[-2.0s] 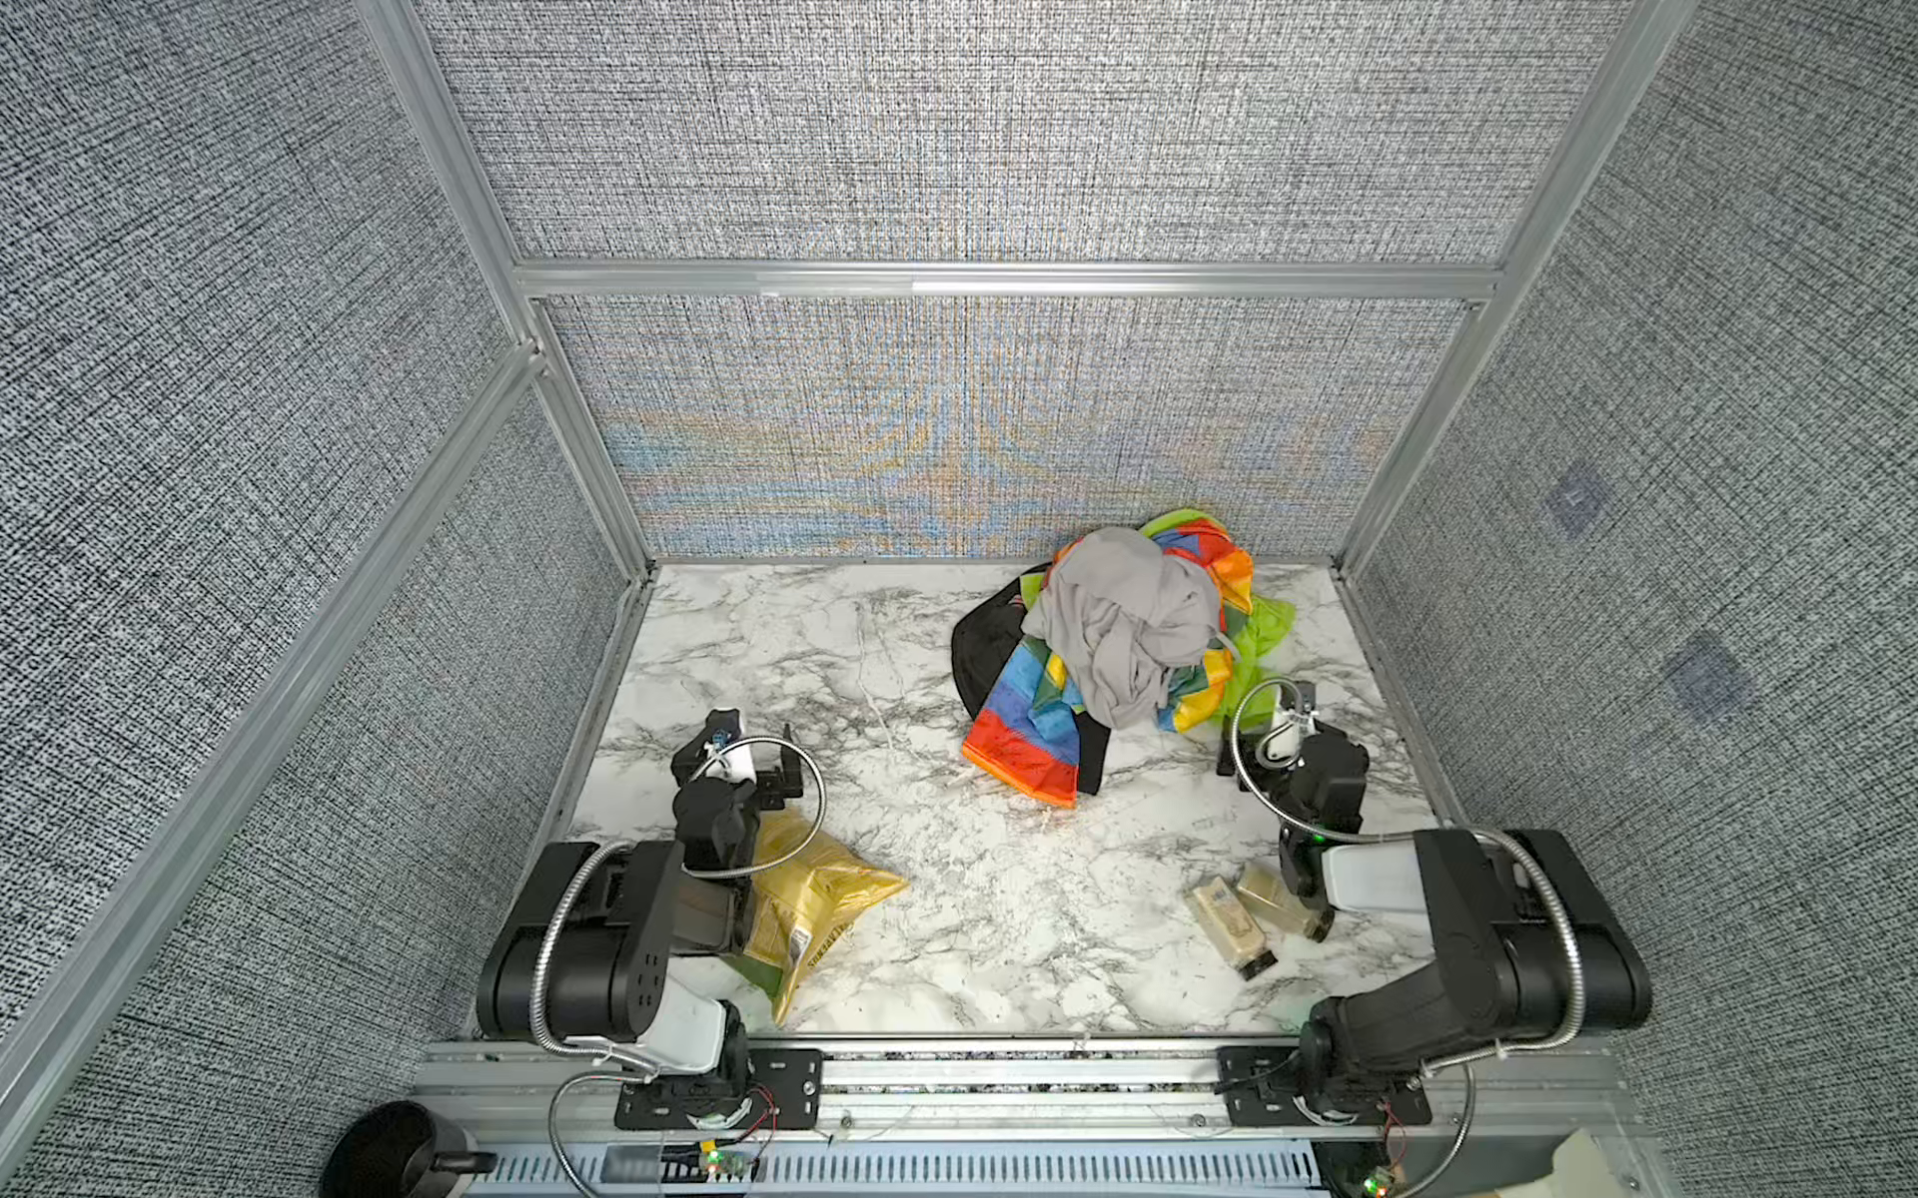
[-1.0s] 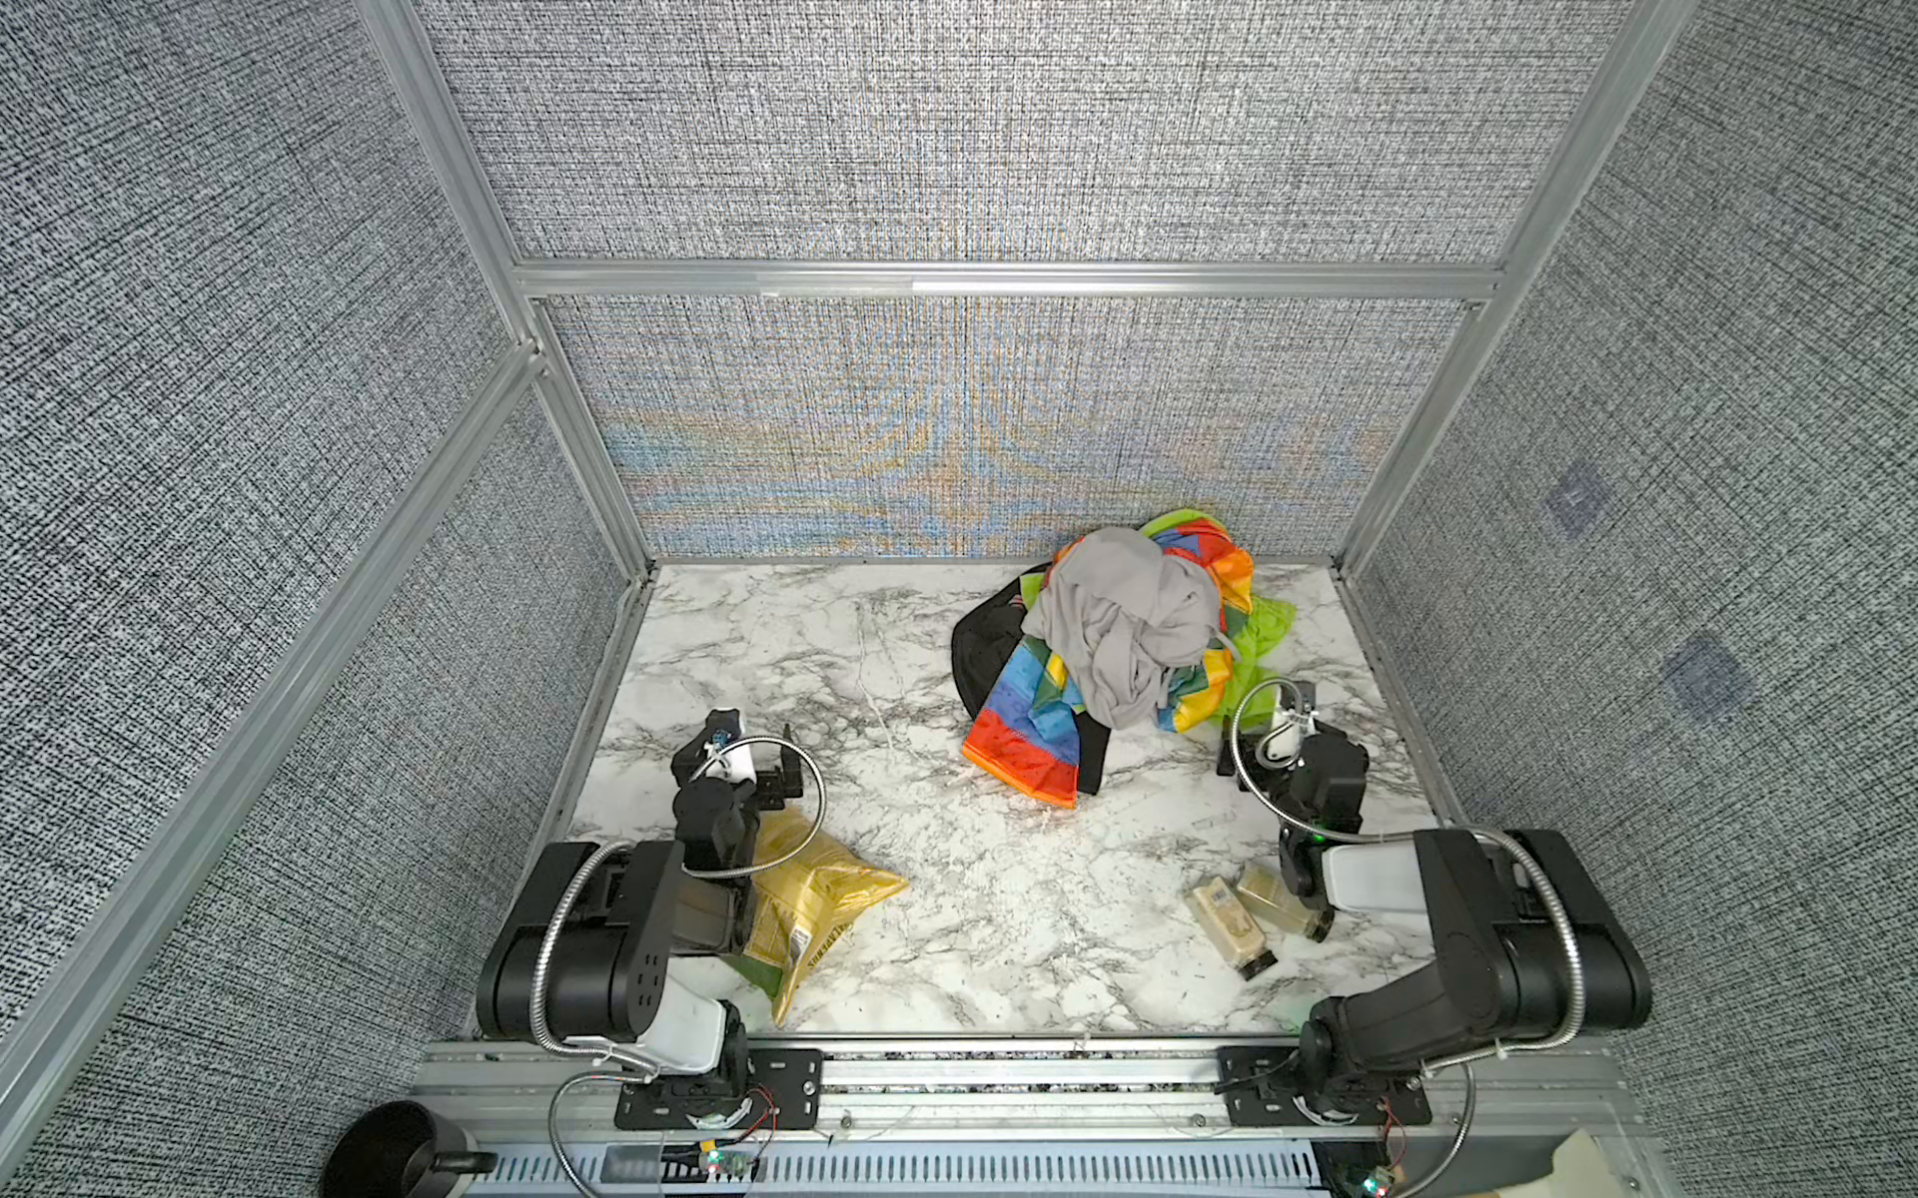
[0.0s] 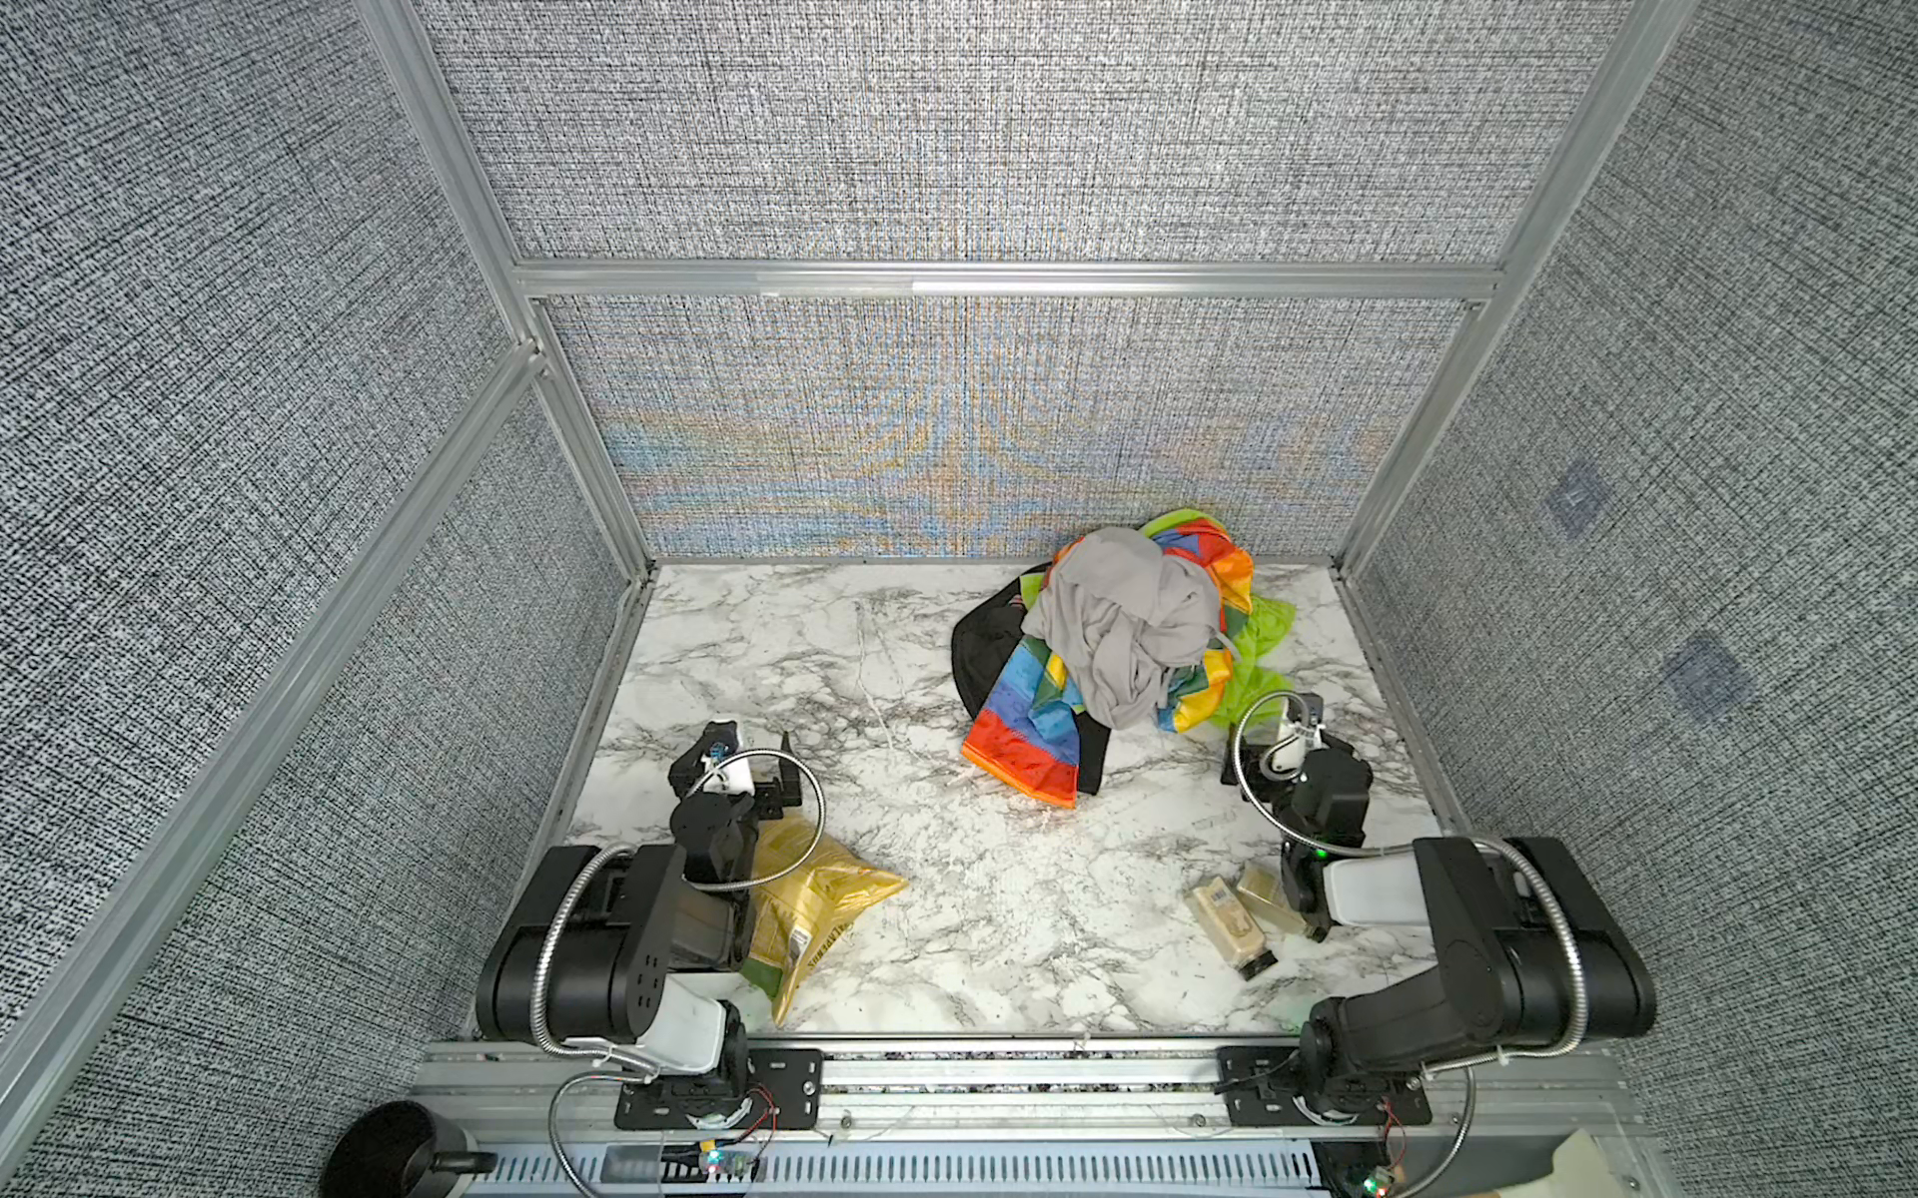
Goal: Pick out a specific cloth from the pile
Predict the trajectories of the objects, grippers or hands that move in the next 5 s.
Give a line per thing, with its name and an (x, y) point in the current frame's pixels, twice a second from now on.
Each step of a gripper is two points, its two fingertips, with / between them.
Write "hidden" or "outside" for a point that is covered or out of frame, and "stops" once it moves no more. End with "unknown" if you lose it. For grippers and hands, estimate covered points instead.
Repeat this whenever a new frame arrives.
rainbow striped cloth: (1133, 659) (1133, 659) (1133, 659) (1133, 659) (1133, 659) (1135, 656) (1155, 634) stops
robot's left gripper: (706, 734)/(781, 731) (696, 659)/(779, 655) (766, 531)/(844, 538) (850, 558)/(908, 570) (861, 584)/(916, 595) stops
robot's right gripper: (1232, 727)/(1309, 731) (1263, 679)/(1348, 689) (1260, 619)/(1344, 636) (1148, 628)/(1225, 631) (1062, 704)/(1118, 702) (1060, 752)/(1074, 753) (1134, 616)/(1138, 617) (1144, 648)/(1177, 655) (1158, 643)/(1214, 655) (1111, 676)/(1168, 683) (1019, 700)/(1051, 699)

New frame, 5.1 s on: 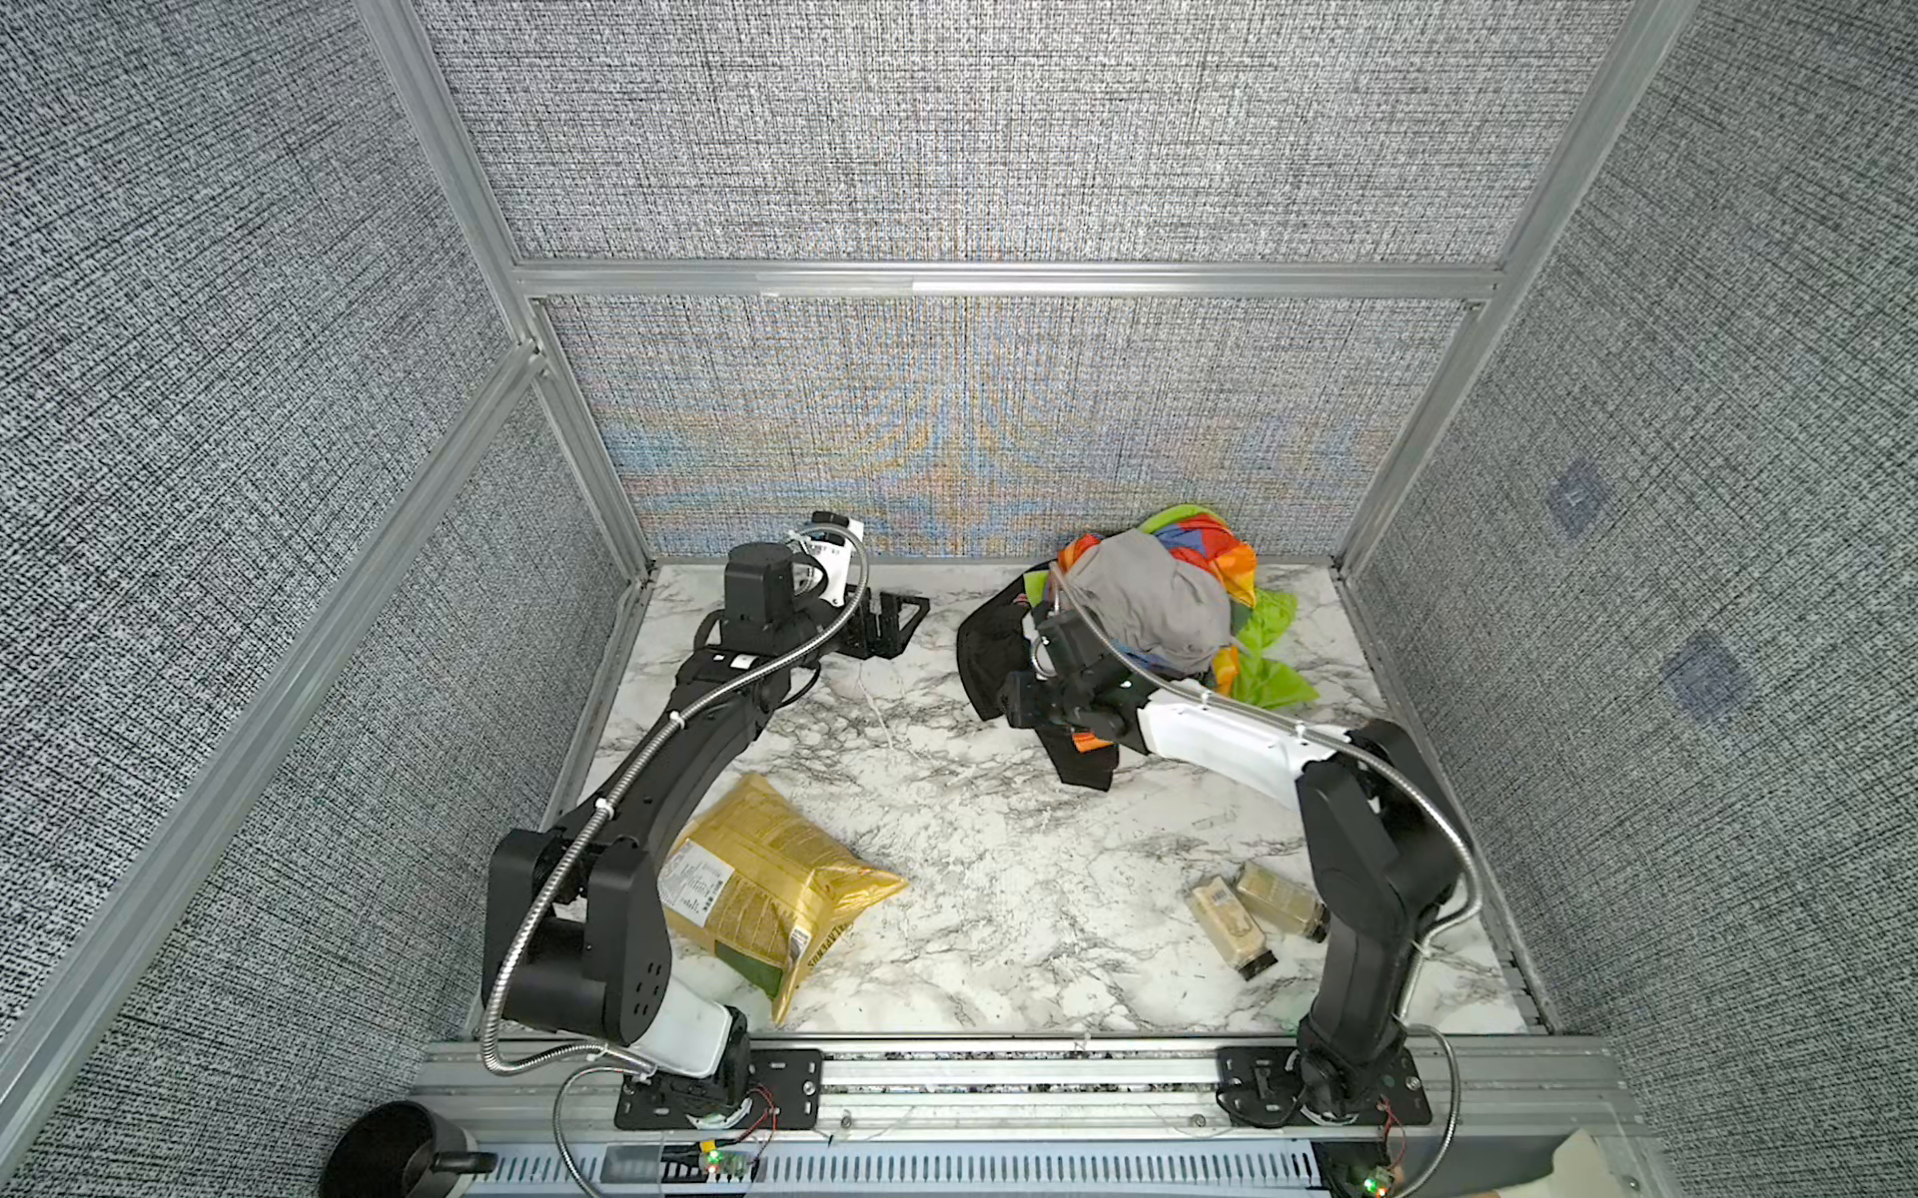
black cloth with red print: (1037, 668) (1037, 668) (1037, 668) (1037, 669) (1033, 676) (1014, 687) (1015, 689) (1023, 673) (1025, 637) (1009, 588) (981, 559)
grey cloth: (1145, 602) (1145, 602) (1145, 602) (1145, 602) (1144, 606) (1140, 628) (1153, 661) (1160, 689) (1154, 694) (1149, 685) (1137, 686)
rainbow striped cloth: (1160, 635) (1160, 635) (1160, 635) (1159, 636) (1153, 642) (1136, 664) (1143, 697) (1150, 720) stops
robot's left gripper: (868, 587)/(923, 600) (870, 588)/(925, 601) (876, 587)/(930, 600) (885, 592)/(938, 605) (889, 592)/(942, 605) (887, 593)/(941, 606) (867, 582)/(921, 593) (864, 565)/(914, 588) (864, 611)/(913, 637) (847, 607)/(901, 635) (846, 606)/(896, 635)
robot's right gripper: (999, 699)/(1031, 698) (1005, 704)/(1036, 705) (1014, 691)/(1057, 694) (1009, 686)/(1046, 689) (1028, 701)/(1032, 701) (1024, 687)/(1028, 687) (1038, 645)/(1043, 644) (1044, 601)/(1048, 600) (1046, 543)/(1051, 542) (1016, 486)/(1020, 486) (993, 383)/(997, 382)

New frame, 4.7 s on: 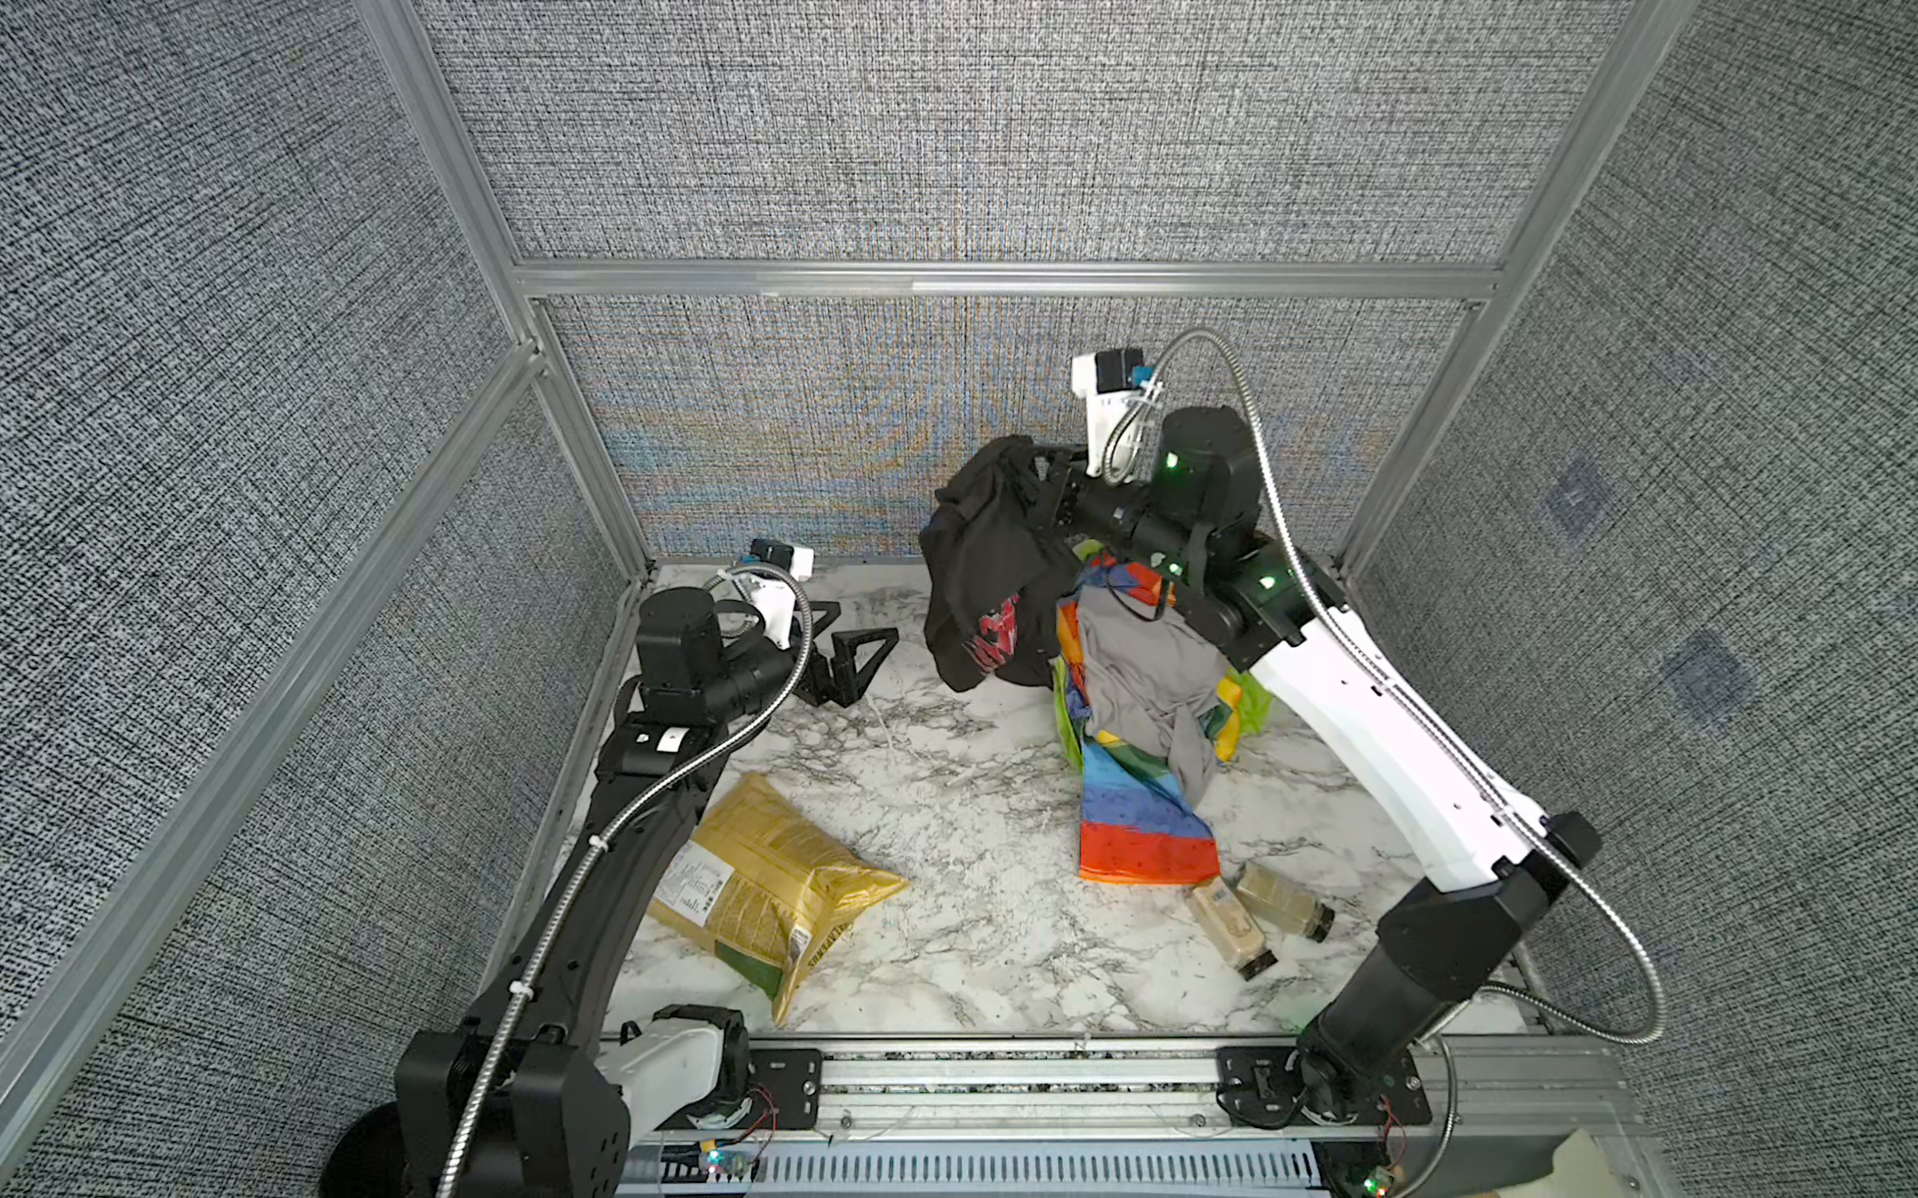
black cloth with red print: (998, 566) (969, 554) (917, 559) (879, 615) (864, 663) (872, 684) (881, 692) (865, 681) (807, 644) (750, 600) (768, 576)
robot's left gripper: (840, 605)/(895, 633) (840, 605)/(890, 636) (776, 631)/(827, 645) (739, 646)/(786, 659) (791, 648)/(829, 673) (817, 607)/(861, 632) (873, 633)/(880, 639) (842, 621)/(845, 622) (753, 553)/(757, 553) (727, 482)/(731, 482) (702, 464)/(707, 464)
robot's right gripper: (1001, 451)/(1005, 451) (976, 376)/(980, 375) (901, 406)/(904, 404) (856, 421)/(859, 419) (850, 569)/(853, 568) (849, 597)/(851, 595) (855, 602)/(857, 601) (906, 621)/(954, 595) (1031, 677)/(1098, 642) (1069, 725)/(1133, 686) (1079, 719)/(1146, 685)

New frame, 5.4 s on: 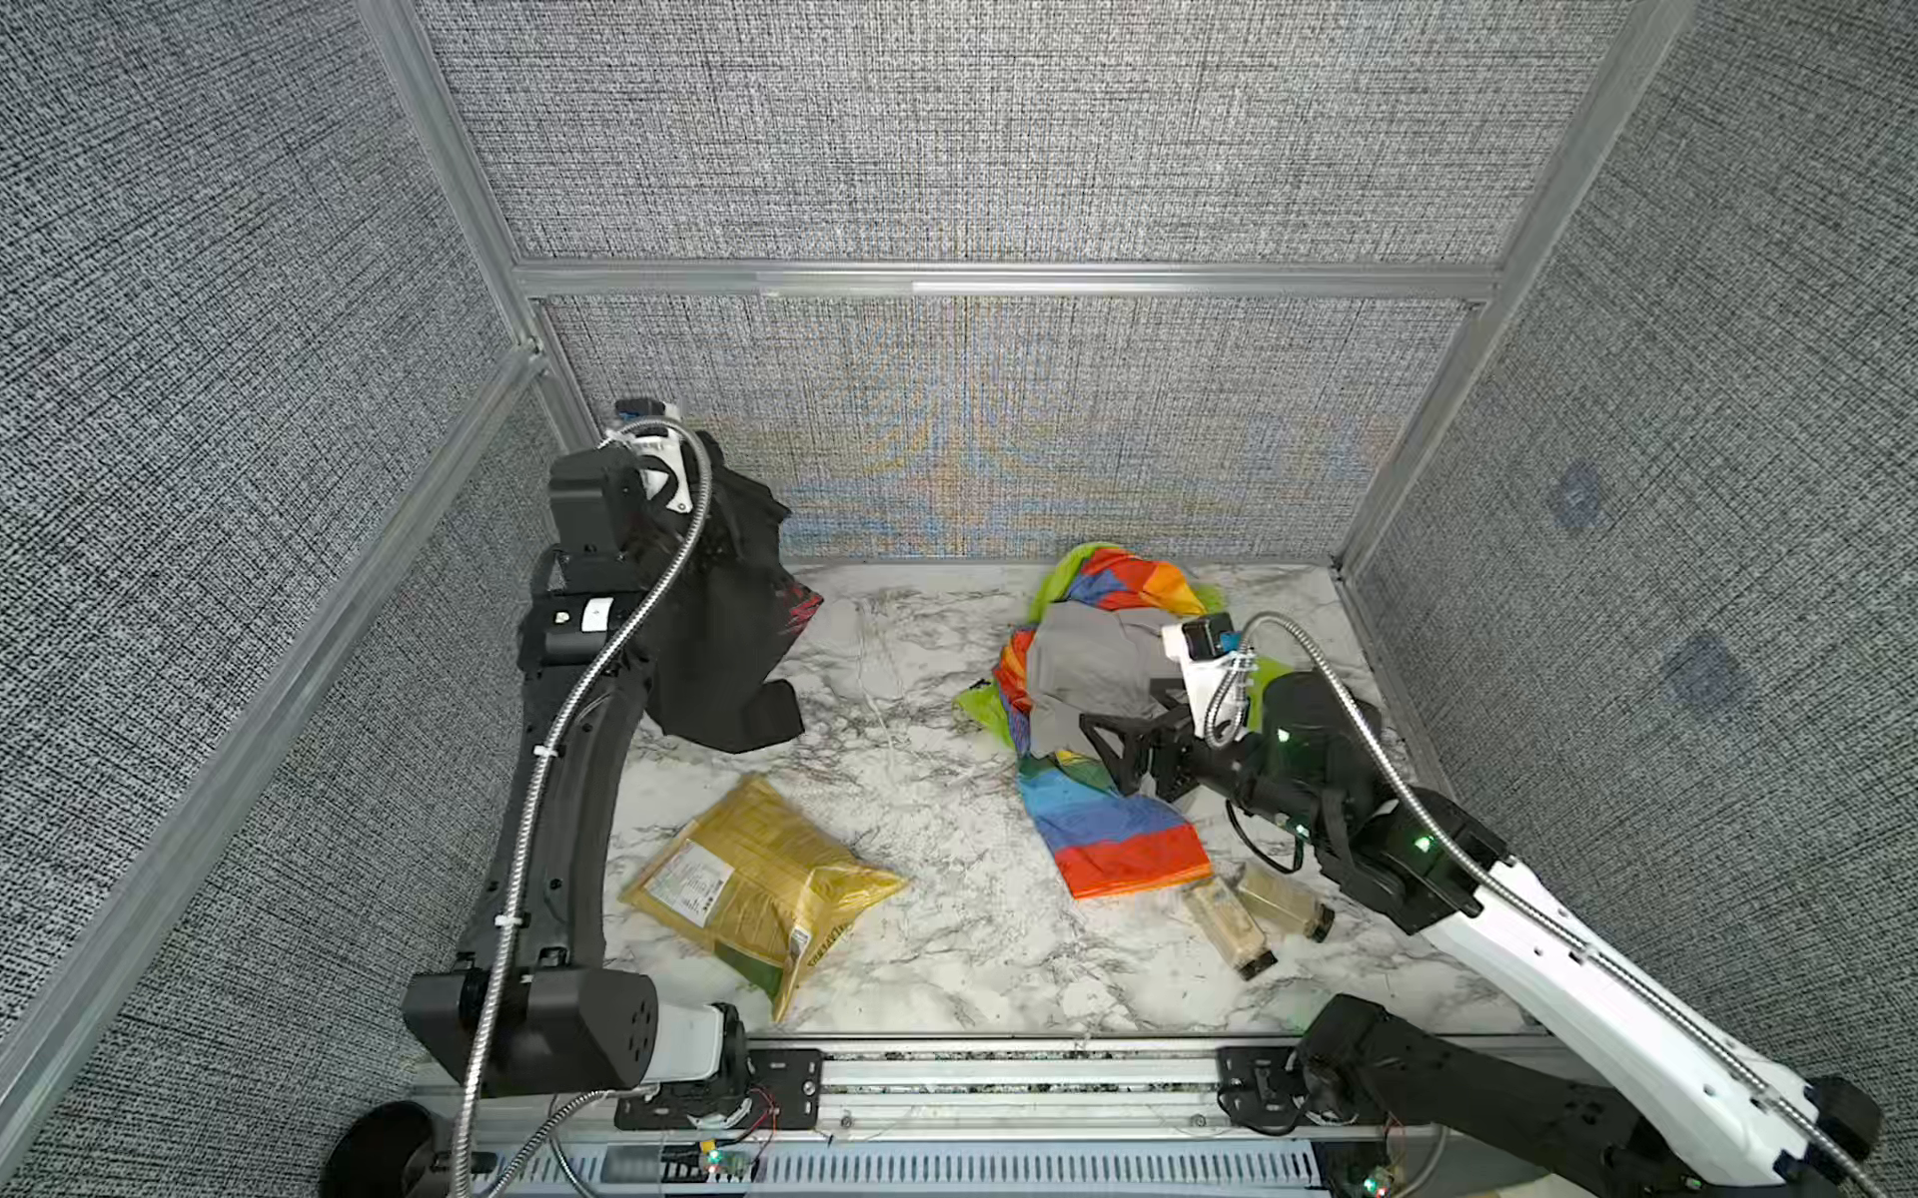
black cloth with red print: (722, 614) (777, 639) (779, 689) (782, 716) (784, 717) (790, 713) (794, 710) (796, 710) (799, 696) stops
robot's left gripper: (714, 485)/(718, 485) (744, 554)/(747, 554) (742, 610)/(745, 609) (761, 665)/(764, 664) (772, 692)/(780, 689) (757, 677)/(789, 660) (743, 686)/(805, 661) (779, 749)/(839, 729) (792, 748)/(846, 726) (793, 714)/(847, 687) (774, 679)/(838, 661)
robot's right gripper: (1081, 719)/(1149, 686) (1089, 717)/(1158, 686) (1082, 722)/(1150, 691) (1068, 731)/(1132, 703) (1070, 730)/(1134, 702) (1073, 747)/(1140, 721) (1070, 749)/(1137, 723) (1073, 751)/(1140, 726) (1075, 749)/(1142, 725) (1072, 776)/(1137, 759) (1029, 824)/(1084, 819)

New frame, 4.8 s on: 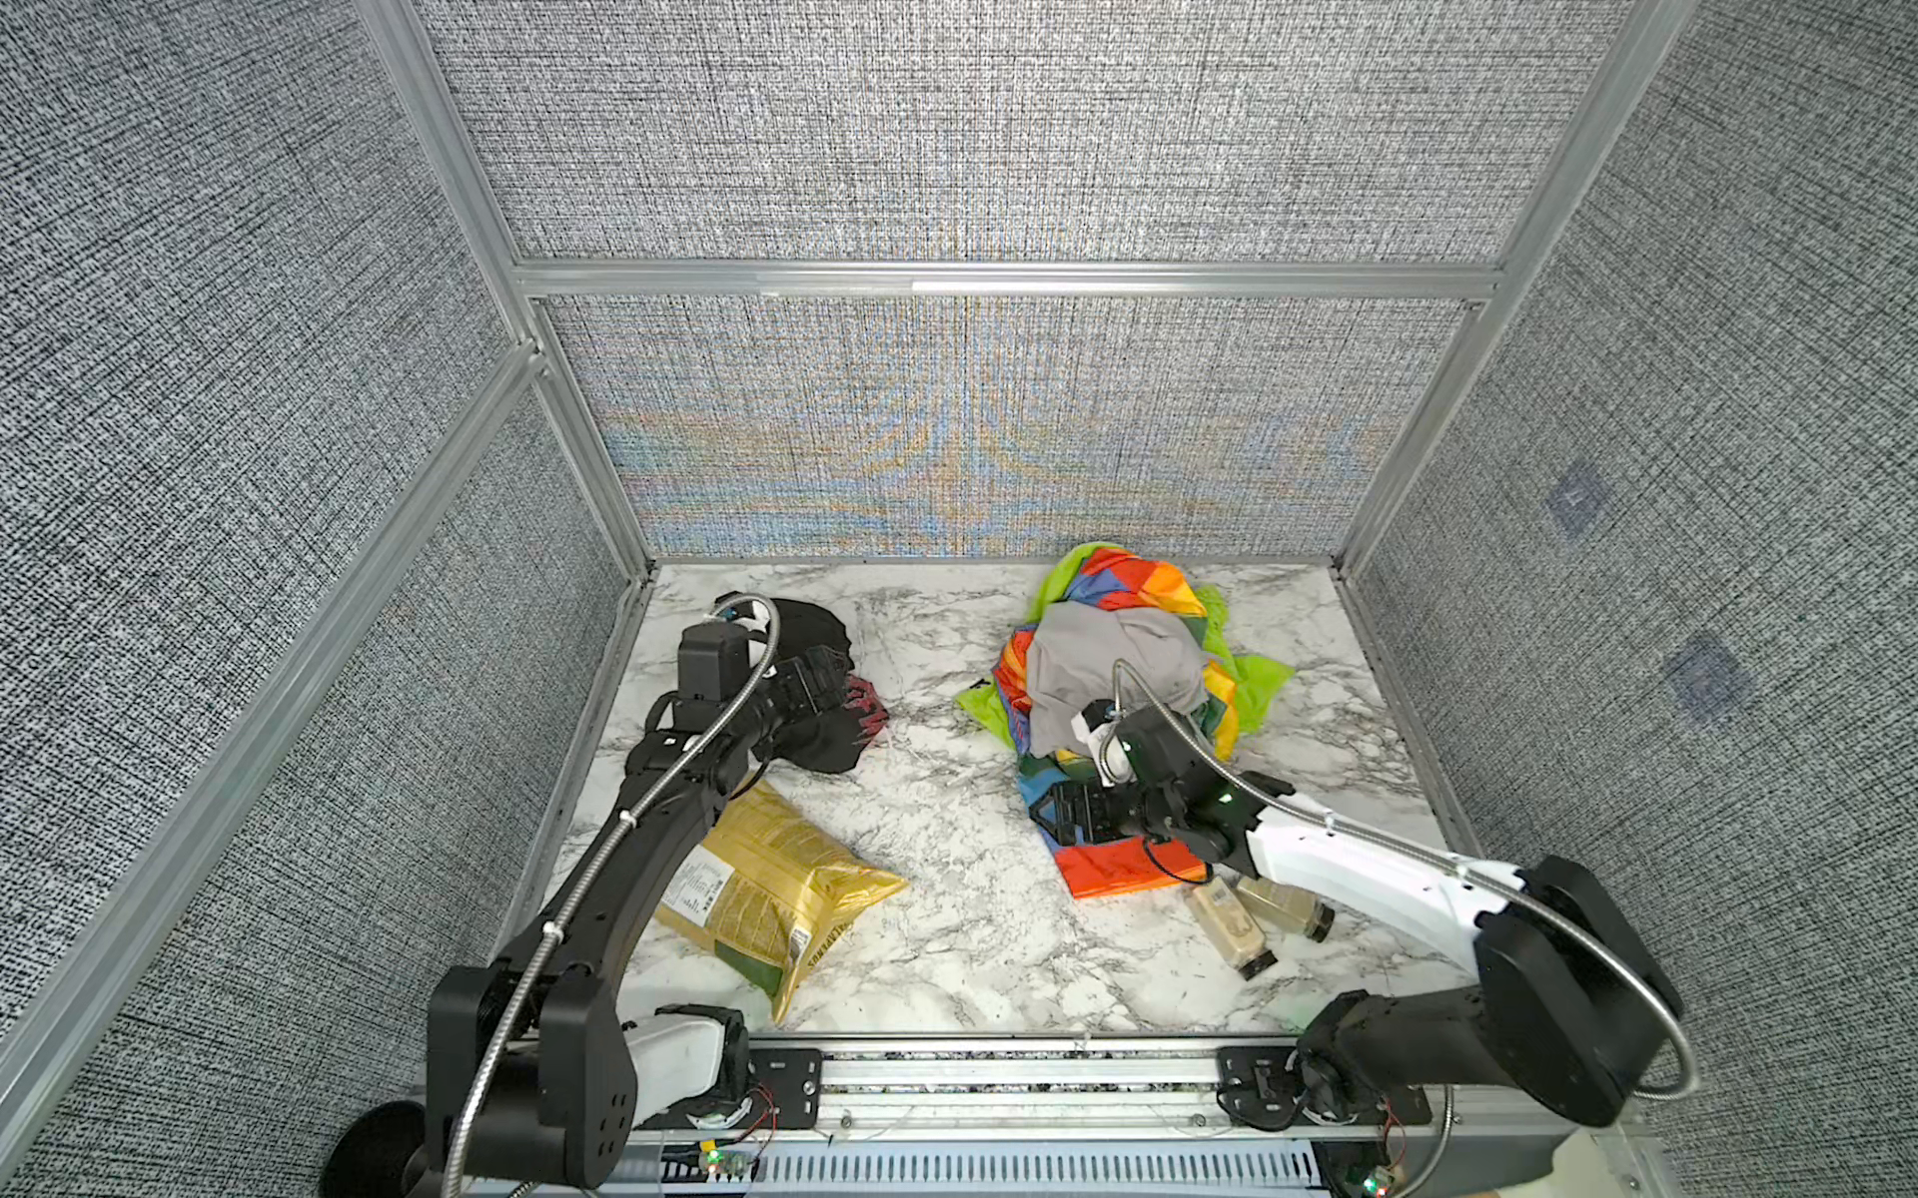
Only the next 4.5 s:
grey cloth: (1115, 689) (1115, 679) (1112, 650) stops
rainbow striped cloth: (1121, 725) (1126, 712) (1124, 686) stops
robot's left gripper: (775, 673)/(839, 654) (771, 683)/(837, 669) (766, 699)/(833, 687) (751, 705)/(819, 690) (711, 746)/(783, 724) (694, 749)/(771, 736) (699, 732)/(775, 724) stops
robot's right gripper: (1031, 812)/(1086, 804) (1070, 794)/(1126, 802) (1068, 734)/(1120, 738) (1120, 699)/(1182, 695) (1169, 715)/(1245, 712) (1223, 725)/(1305, 730) (1255, 736)/(1339, 751) (1253, 729)/(1336, 744) (1263, 747)/(1343, 764) (1256, 728)/(1333, 742)

